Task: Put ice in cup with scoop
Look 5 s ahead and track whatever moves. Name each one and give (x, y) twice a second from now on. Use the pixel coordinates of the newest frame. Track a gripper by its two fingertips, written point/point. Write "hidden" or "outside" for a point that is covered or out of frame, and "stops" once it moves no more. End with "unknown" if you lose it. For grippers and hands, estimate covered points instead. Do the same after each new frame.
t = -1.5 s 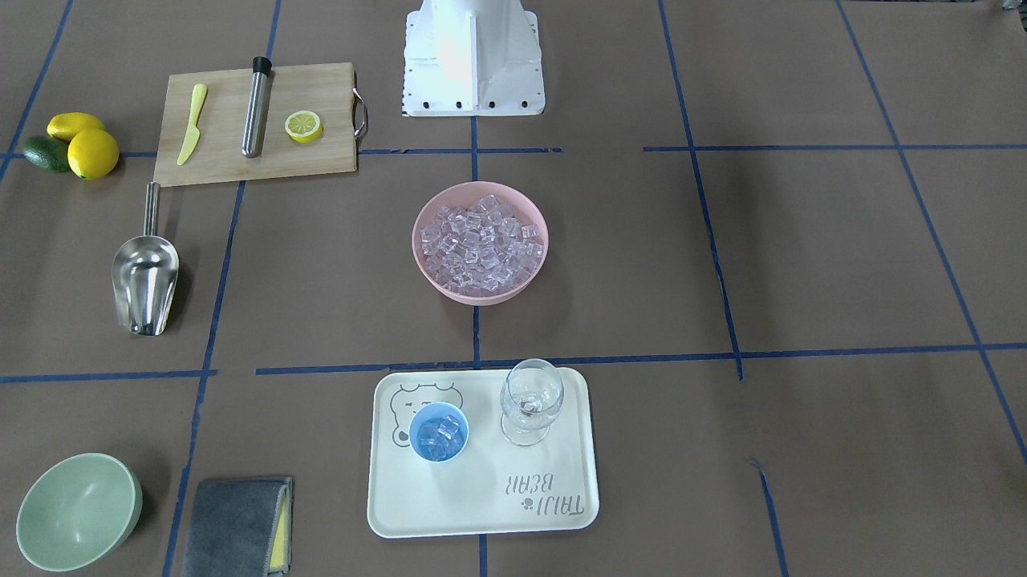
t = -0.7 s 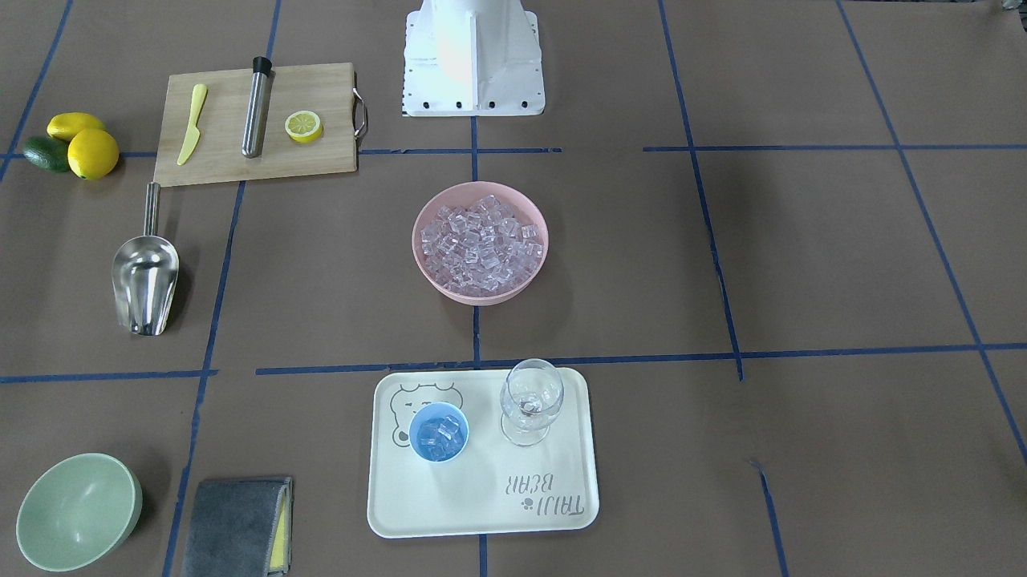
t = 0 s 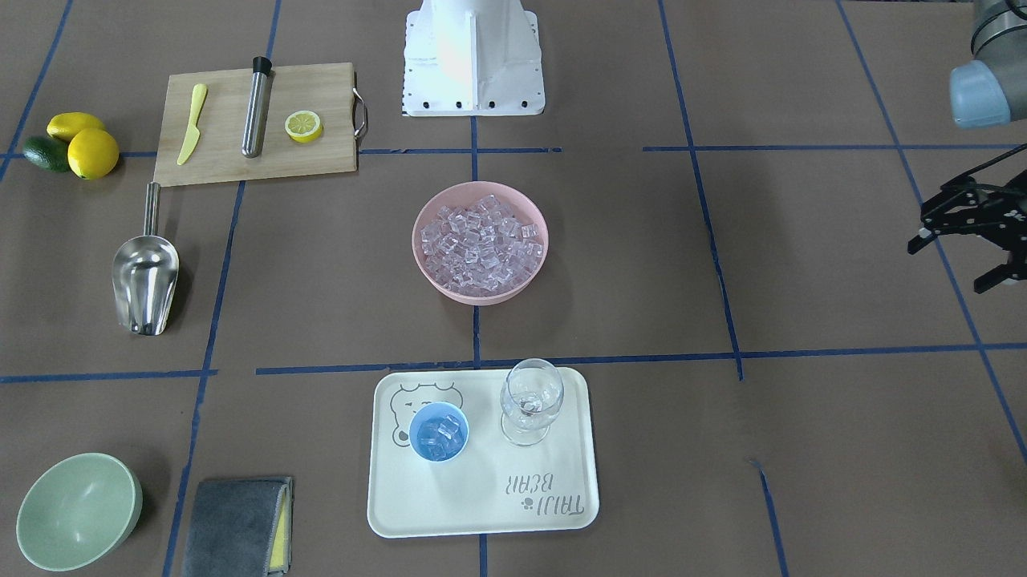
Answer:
metal ice scoop: (146, 272) (146, 272) (146, 272) (146, 272) (146, 272) (146, 272) (146, 272) (143, 267) (136, 253) (128, 239) (143, 235)
robot's left gripper: (971, 288)/(910, 252) (855, 289)/(805, 244) (821, 288)/(774, 240) (799, 289)/(755, 241) (785, 288)/(742, 240) (771, 289)/(731, 241) (768, 290)/(728, 242) (768, 290)/(728, 243) (763, 289)/(724, 241) (760, 287)/(721, 239) (750, 287)/(711, 238)
robot's right gripper: outside outside (75, 194)/(13, 196) (152, 197)/(94, 198) (178, 209)/(123, 211) (186, 214)/(135, 215) (182, 213)/(145, 214) (174, 213)/(153, 214) (167, 206)/(154, 207) (164, 186)/(151, 188) (163, 176)/(149, 180)

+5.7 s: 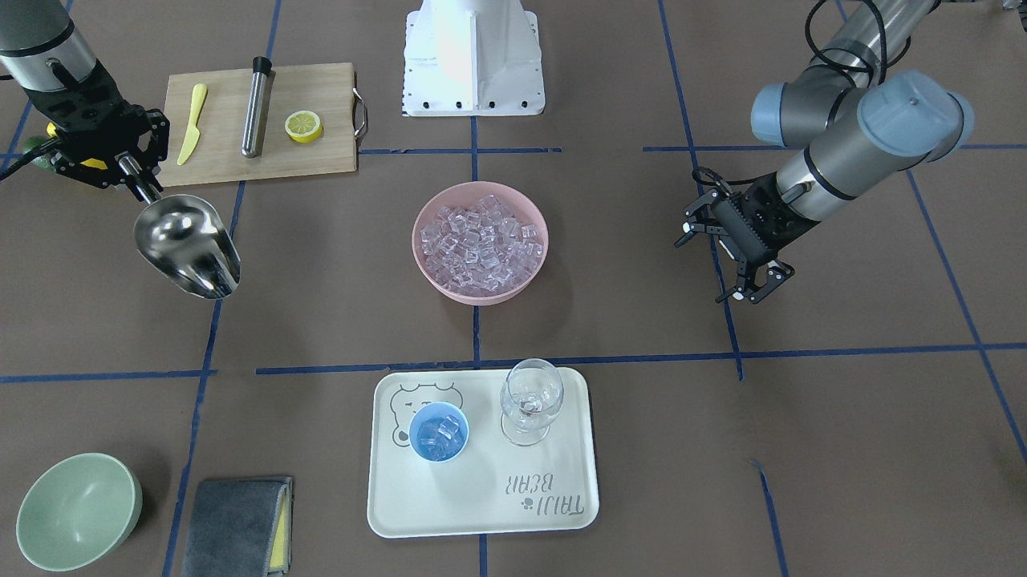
metal ice scoop: (181, 237) (232, 231) (282, 226) (320, 219) (345, 212) (370, 206) (387, 202) (394, 203) (402, 203) stops
robot's left gripper: (718, 298)/(681, 247) (659, 279)/(634, 226) (624, 268)/(605, 217) (588, 266)/(576, 217) (580, 271)/(568, 222) (572, 267)/(561, 218) (567, 265)/(557, 216) stops
robot's right gripper: (159, 190)/(145, 197) (170, 190)/(157, 200) (198, 186)/(187, 196) (247, 177)/(239, 188) (275, 156)/(269, 167) (294, 162)/(290, 174) (311, 164)/(309, 176) (319, 165)/(318, 177) (327, 164)/(326, 176) (335, 162)/(335, 174) (337, 162)/(337, 175)

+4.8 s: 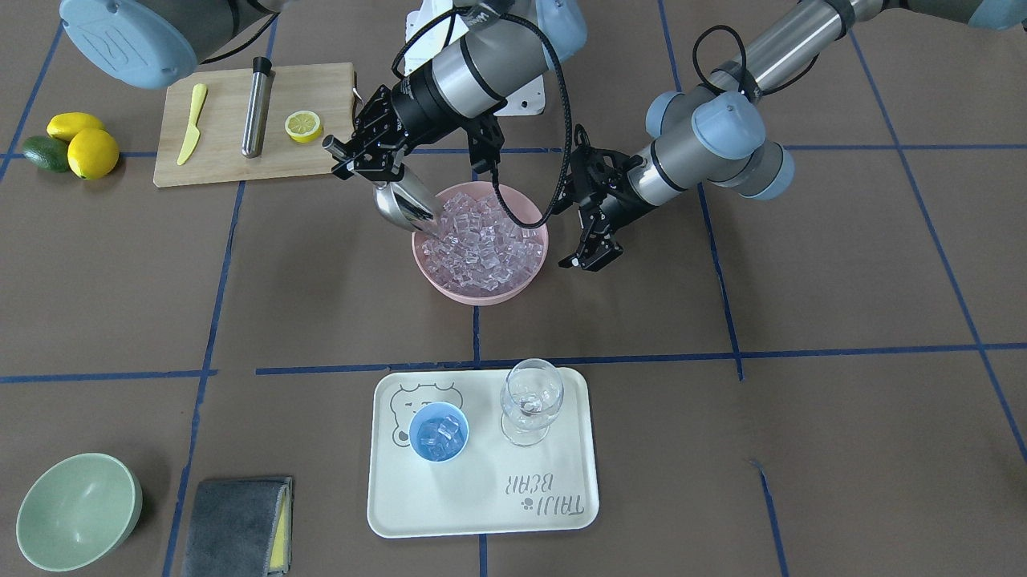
metal ice scoop: (409, 202) (403, 207) (407, 211) (417, 216) (420, 217) (422, 217) (425, 218) (417, 214) (419, 216) (423, 219) (428, 226)
robot's left gripper: (562, 264)/(553, 216) (563, 265)/(554, 216) (561, 264)/(552, 215) (556, 262)/(547, 213) (546, 266)/(537, 217) stops
robot's right gripper: (337, 162)/(337, 174) (331, 166)/(331, 178) (334, 171)/(333, 183) (348, 178)/(348, 190) (354, 179)/(354, 191) (363, 185)/(363, 197) (361, 190)/(362, 201) (341, 189)/(341, 199) (348, 196)/(348, 206) (353, 207)/(353, 217) (359, 217)/(359, 227)

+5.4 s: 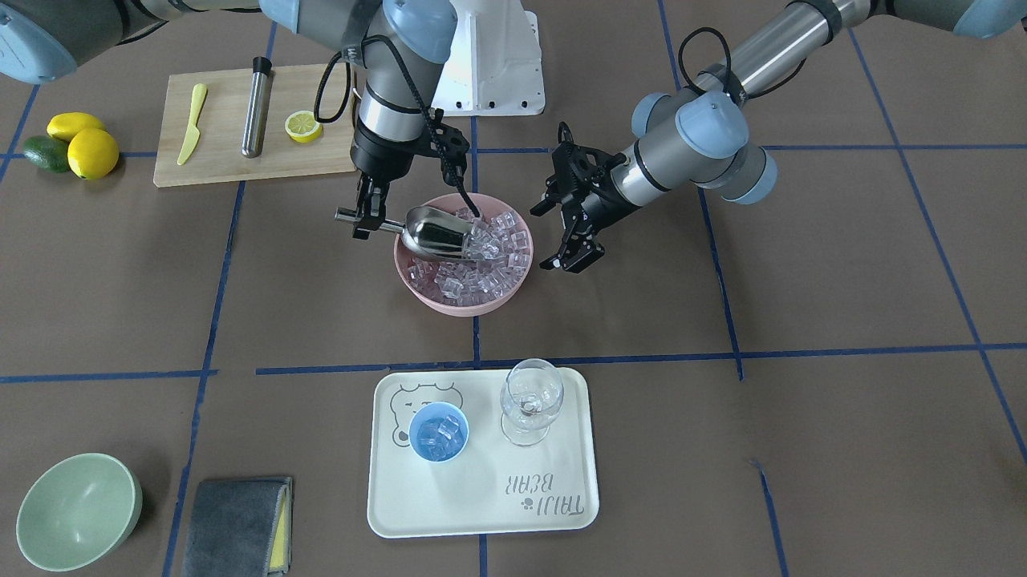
metal ice scoop: (432, 231) (430, 238) (428, 242) (429, 241) (430, 238) (419, 238) (405, 239) (392, 240) (356, 257) (314, 276) (305, 297)
robot's left gripper: (544, 266)/(535, 217) (542, 265)/(534, 217) (541, 265)/(533, 216) (542, 267)/(533, 218) (543, 269)/(533, 220) (543, 270)/(534, 221) (549, 273)/(539, 224) (581, 292)/(565, 243) (654, 323)/(627, 273) (778, 352)/(729, 305) (944, 349)/(873, 309)
robot's right gripper: (360, 227)/(360, 237) (360, 233)/(360, 243) (358, 241)/(357, 251) (361, 242)/(359, 253) (360, 240)/(358, 251) (353, 241)/(351, 252) (337, 240)/(334, 253) (321, 238)/(315, 251) (290, 234)/(282, 247) (253, 233)/(241, 246) (238, 243)/(224, 254)

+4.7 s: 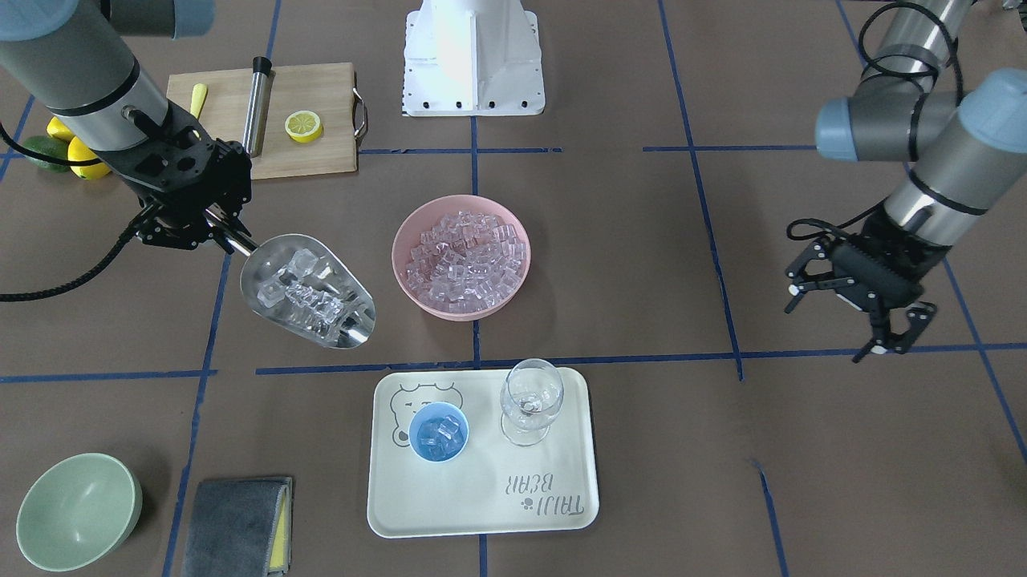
metal ice scoop: (298, 284) (310, 305) (321, 326) (333, 342) (351, 346) (369, 349) (385, 354) (396, 359) (381, 345) (347, 331) (230, 320)
robot's left gripper: (851, 357)/(791, 312) (980, 338)/(906, 302) outside/(974, 286) outside/(1002, 266) stops
robot's right gripper: (246, 236)/(233, 248) (247, 251)/(232, 261) (277, 269)/(262, 278) (289, 268)/(275, 277) (305, 263)/(291, 271) (333, 267)/(319, 275) (342, 260)/(327, 267) (355, 266)/(340, 273) (353, 265)/(338, 272) (311, 234)/(295, 241) (195, 209)/(177, 215)

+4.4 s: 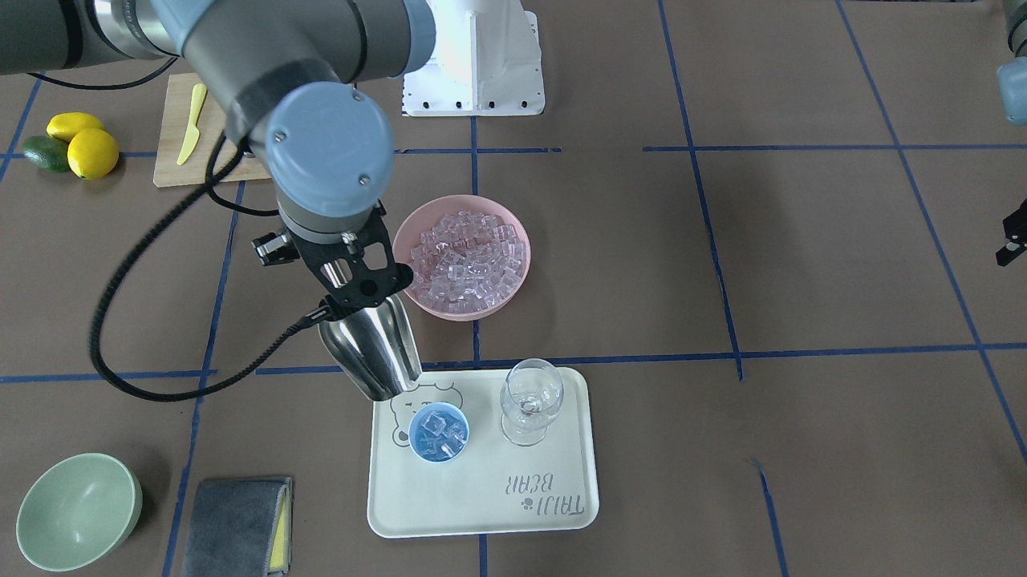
metal ice scoop: (367, 333) (250, 322) (132, 310) (72, 290) (77, 271) (101, 266) (131, 265) (150, 265) stops
robot's right gripper: (328, 242)/(313, 249) (212, 210)/(194, 216) (115, 212)/(95, 216) (89, 204)/(70, 204) (103, 191)/(86, 191) (130, 195)/(116, 195) (171, 204)/(158, 203) (178, 204)/(165, 204) (181, 204)/(164, 203) (190, 202)/(135, 199) (99, 208)/(34, 214)

